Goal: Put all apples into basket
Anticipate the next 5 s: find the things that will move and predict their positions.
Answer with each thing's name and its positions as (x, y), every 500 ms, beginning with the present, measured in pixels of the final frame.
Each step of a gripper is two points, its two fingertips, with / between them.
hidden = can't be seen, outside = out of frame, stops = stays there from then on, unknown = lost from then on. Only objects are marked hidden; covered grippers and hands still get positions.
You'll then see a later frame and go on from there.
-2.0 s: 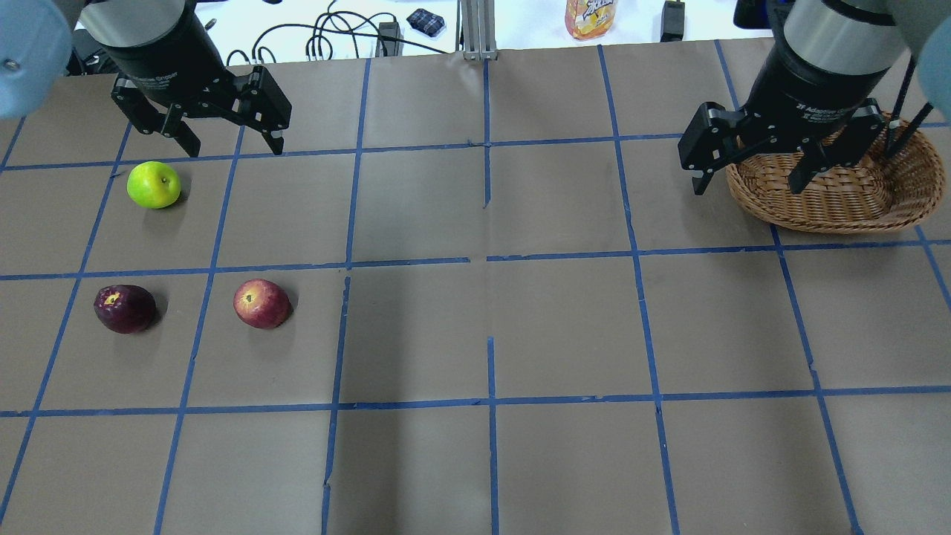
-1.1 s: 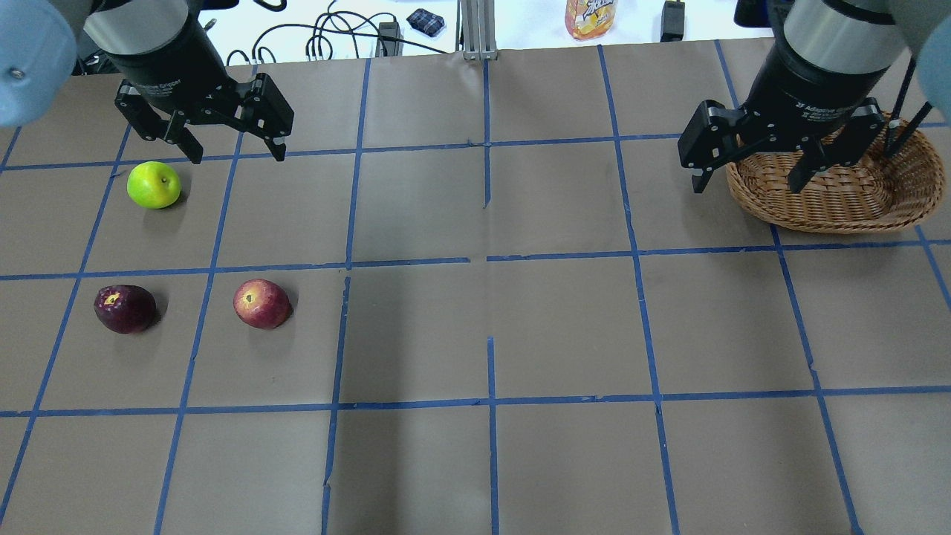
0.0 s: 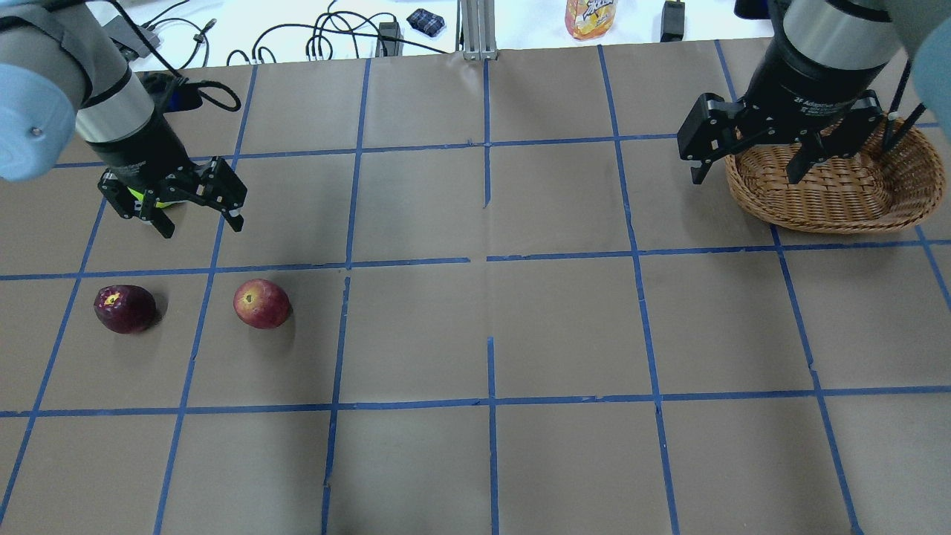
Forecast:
red apple: (262, 303) (262, 303) (262, 303) (262, 303) (262, 303) (282, 290) (331, 260) (404, 229) (468, 224) (477, 228) (481, 230)
robot's left gripper: (176, 232)/(240, 226) (184, 271)/(238, 267) (210, 287)/(260, 282) (228, 295)/(276, 288) (238, 306)/(284, 299) (244, 301)/(285, 296) (282, 272)/(324, 265) (388, 228)/(432, 220) (449, 224)/(492, 216) (455, 229)/(504, 219) (355, 182)/(410, 171)
robot's right gripper: (698, 177)/(785, 177) (697, 177)/(785, 177) (698, 178)/(786, 178) (698, 178)/(786, 178) (697, 177)/(785, 177) (696, 178)/(784, 178) (697, 178)/(784, 178) (696, 173)/(783, 173) (693, 169)/(779, 170) (685, 176)/(767, 176) (675, 186)/(752, 186)

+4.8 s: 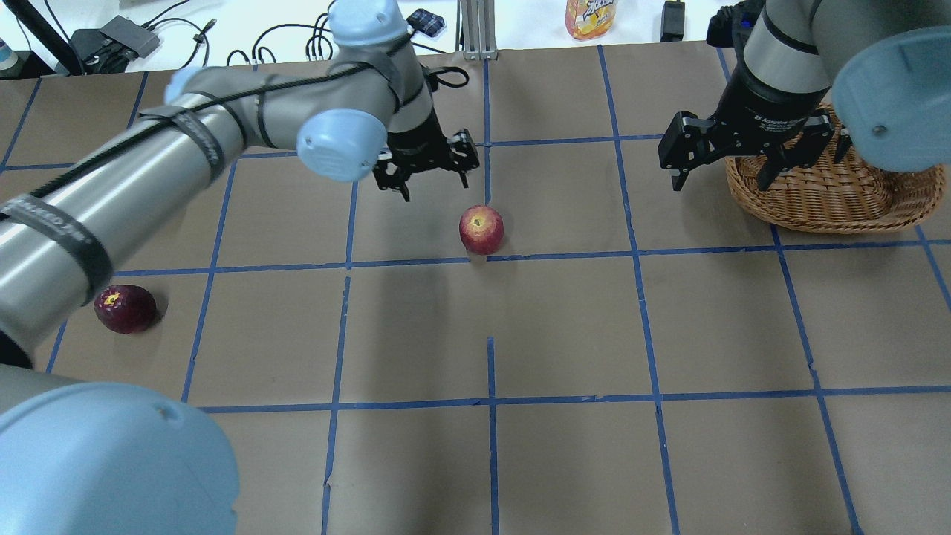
red apple: (481, 230) (481, 230) (481, 230) (481, 230) (481, 230) (481, 230) (490, 218) (538, 191) (699, 153) (832, 143) (844, 151)
dark purple apple: (125, 308) (125, 308) (125, 308) (125, 308) (125, 308) (126, 304) (170, 246) (243, 197) (368, 204) (454, 223) (472, 227)
robot's left gripper: (409, 197)/(461, 185) (231, 178)/(289, 171) (104, 241)/(161, 239) (83, 276)/(136, 275) (101, 311)/(151, 311) (107, 312)/(151, 313) (124, 260)/(167, 265) (220, 197)/(266, 204) (355, 204)/(401, 204) (437, 228)/(482, 226) (453, 236)/(501, 233)
robot's right gripper: (678, 184)/(756, 185) (649, 183)/(721, 190) (549, 182)/(610, 195) (485, 194)/(538, 211) (462, 210)/(512, 227) (456, 221)/(504, 237) (465, 224)/(503, 235) (504, 186)/(545, 200) (677, 143)/(729, 150) (820, 142)/(874, 146) (824, 148)/(873, 150)

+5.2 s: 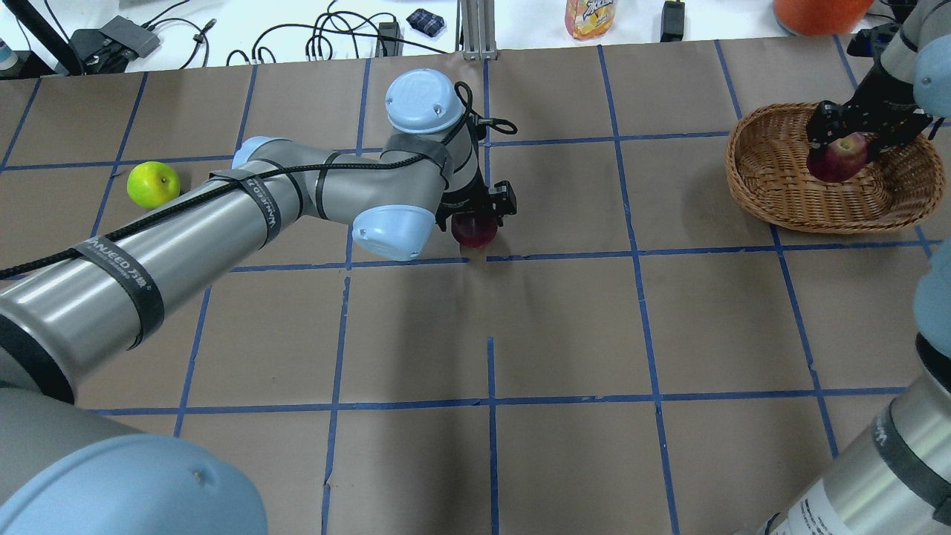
red apple: (837, 156) (829, 163) (821, 170) hidden hidden hidden (820, 171) (820, 171) hidden (820, 171) (820, 171)
dark purple apple: (474, 227) (475, 229) (475, 230) (475, 230) (475, 230) (475, 230) (475, 230) (475, 230) (502, 197) (677, 147) (852, 147)
green apple: (153, 184) (153, 184) (153, 184) (153, 184) (153, 184) (153, 184) (153, 184) (177, 165) (248, 160) (367, 171) (449, 198)
robot's left gripper: (446, 225)/(498, 221) (361, 157)/(417, 154) (189, 139)/(242, 139) (108, 166)/(151, 168) (113, 184)/(149, 184) (129, 186)/(164, 184) (131, 185)/(165, 184) (148, 167)/(179, 165) (224, 162)/(260, 157) (340, 174)/(382, 164) (434, 202)/(477, 195)
robot's right gripper: (817, 154)/(864, 157) (808, 163)/(853, 166) (803, 150)/(861, 154) (675, 122)/(734, 136) (513, 160)/(567, 181) (458, 194)/(506, 216) (455, 213)/(501, 233) (450, 229)/(492, 246) (475, 200)/(516, 216) (645, 143)/(696, 156) (838, 148)/(893, 152)

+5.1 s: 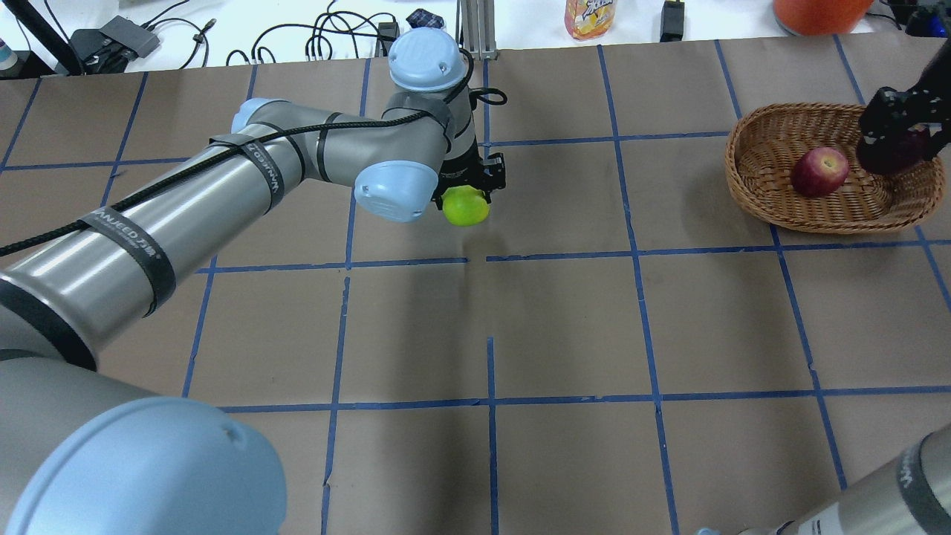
dark purple apple: (889, 149) (911, 160) (898, 164) (883, 168) stops
green apple: (465, 204) (473, 217) (475, 220) stops
robot's left gripper: (442, 204)/(485, 198) (454, 210)/(504, 203) (381, 170)/(439, 167) (269, 139)/(336, 137) (217, 139)/(288, 141) (226, 132)/(298, 132) (208, 141)/(282, 136) (194, 150)/(271, 145) stops
robot's right gripper: (865, 152)/(920, 154) (893, 165)/(944, 165) (881, 171)/(931, 172) (866, 171)/(913, 173) (860, 171)/(915, 173) (876, 157)/(937, 159) (741, 124)/(807, 136) (568, 141)/(626, 158) (475, 180)/(528, 194) (447, 213)/(498, 223) (450, 227)/(499, 233)

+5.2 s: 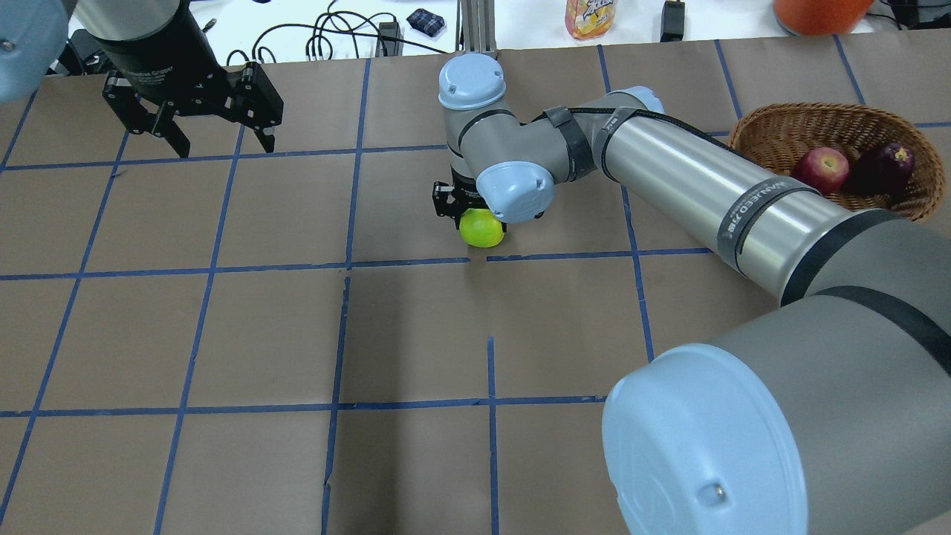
green apple: (481, 224) (535, 175) (672, 132) (776, 128) (796, 145) (787, 162) (778, 181) stops
robot's right gripper: (460, 225)/(505, 228) (491, 188)/(534, 190) (651, 124)/(701, 127) (764, 130)/(815, 131) (772, 146)/(820, 149) (764, 160)/(809, 163) (765, 152)/(823, 155) (798, 108)/(875, 111) (710, 129)/(798, 131) (684, 194)/(772, 195) (674, 209)/(760, 211)

